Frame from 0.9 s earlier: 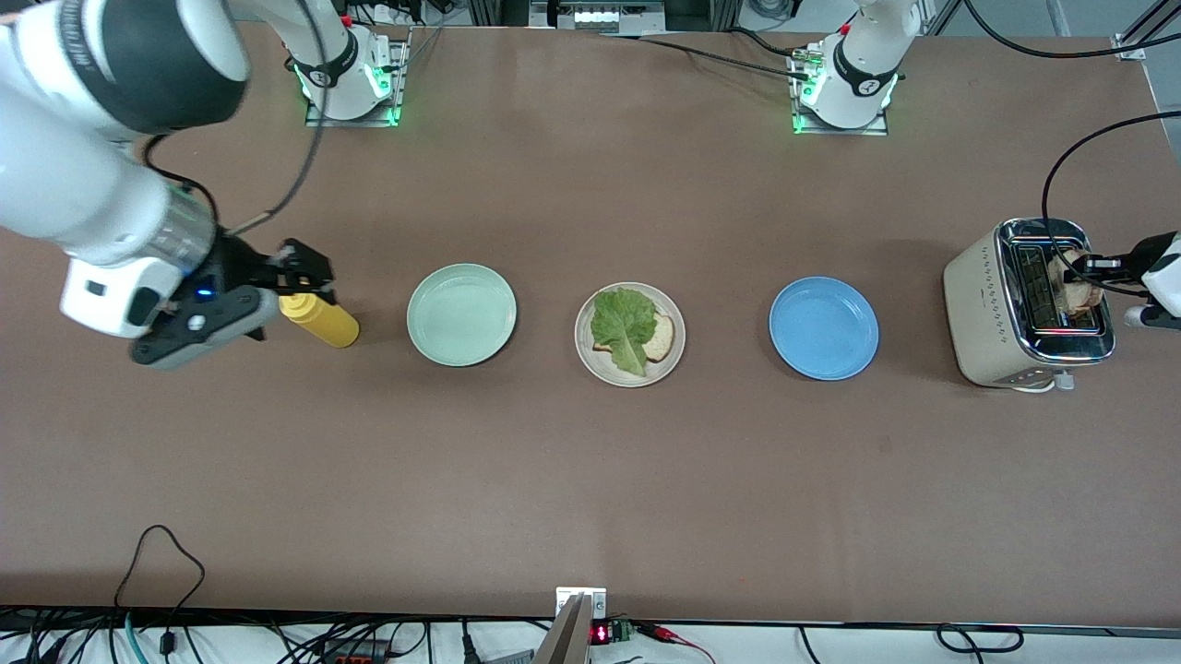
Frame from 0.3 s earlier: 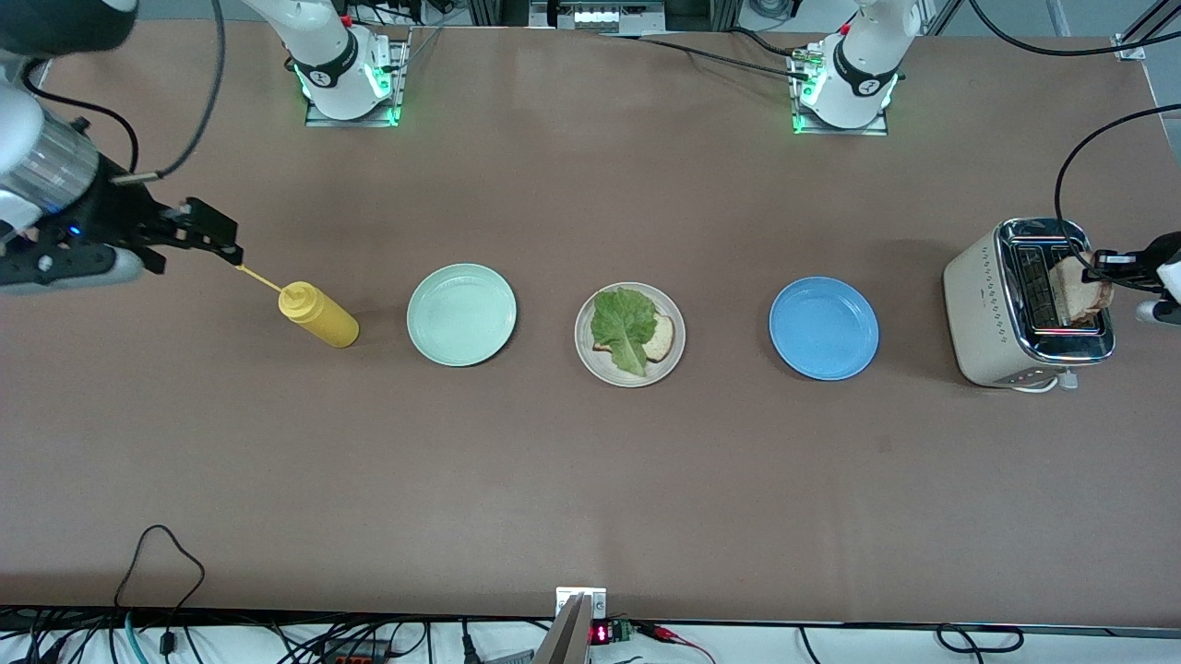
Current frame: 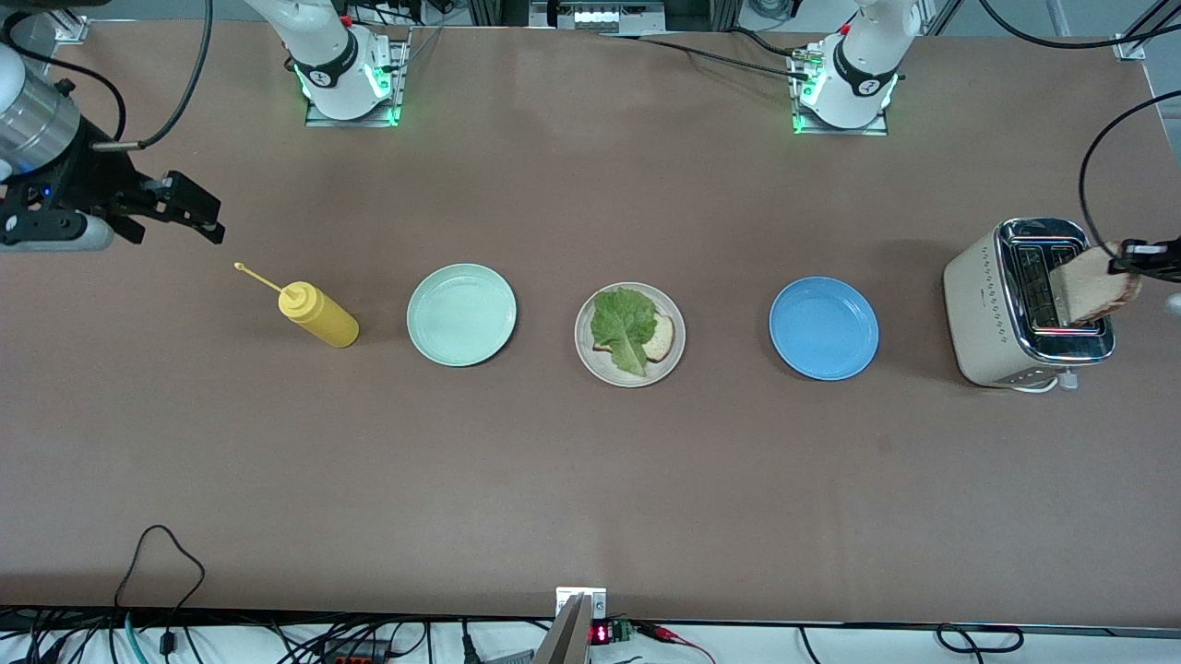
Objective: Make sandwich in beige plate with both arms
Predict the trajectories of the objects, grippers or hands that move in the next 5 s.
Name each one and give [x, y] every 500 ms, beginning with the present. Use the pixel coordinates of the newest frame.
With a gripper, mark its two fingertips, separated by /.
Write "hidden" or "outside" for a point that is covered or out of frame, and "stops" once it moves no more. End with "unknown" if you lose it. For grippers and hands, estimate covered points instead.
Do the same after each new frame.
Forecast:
toasted bread slice: [1094, 284] [1105, 253] [898, 268] [731, 273] [639, 318] [629, 321] stops
robot's left gripper: [1113, 266]/[1119, 268] [1125, 232]/[1132, 234] [924, 252]/[929, 256] [756, 260]/[759, 264] [663, 310]/[665, 312] [652, 311]/[654, 314] [646, 312]/[648, 316] [663, 310]/[674, 333] [698, 307]/[718, 344] [772, 284]/[808, 323] [887, 224]/[940, 263]
robot's right gripper: [143, 236]/[217, 236] [138, 219]/[212, 224] [129, 223]/[204, 226] [123, 222]/[198, 225] [95, 223]/[173, 224] [99, 223]/[177, 223] [92, 222]/[170, 223] stops

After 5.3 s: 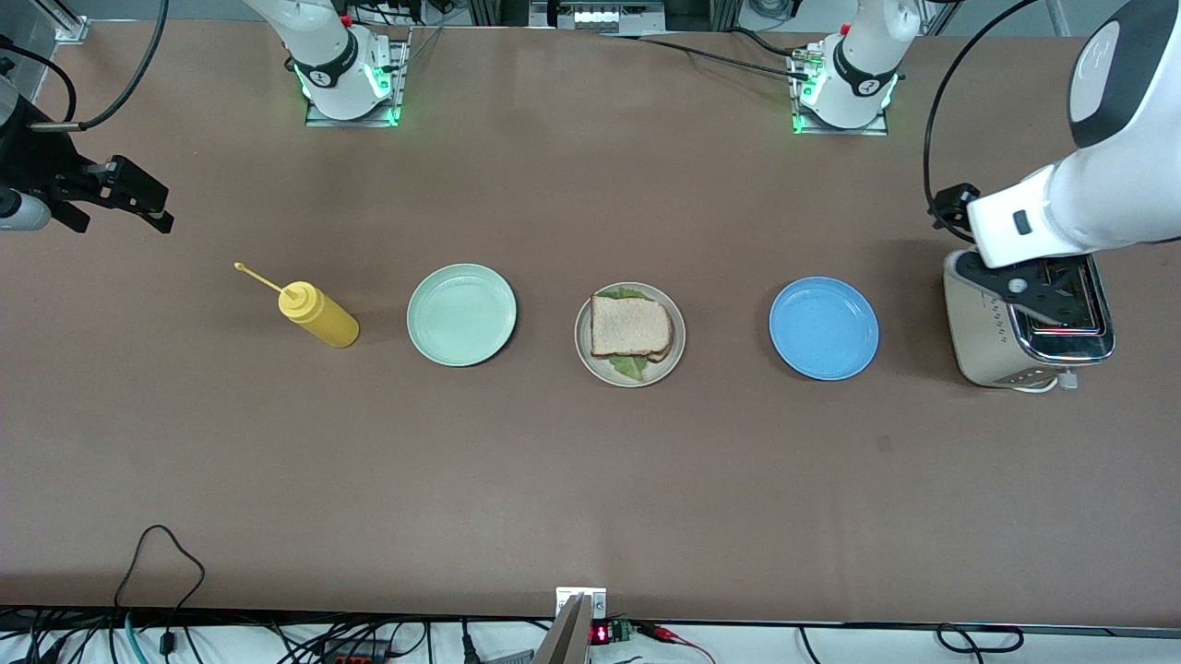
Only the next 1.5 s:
robot's left gripper: [939, 222]/[1004, 254] [972, 246]/[1046, 255] [967, 230]/[1040, 236] [950, 227]/[1024, 234]

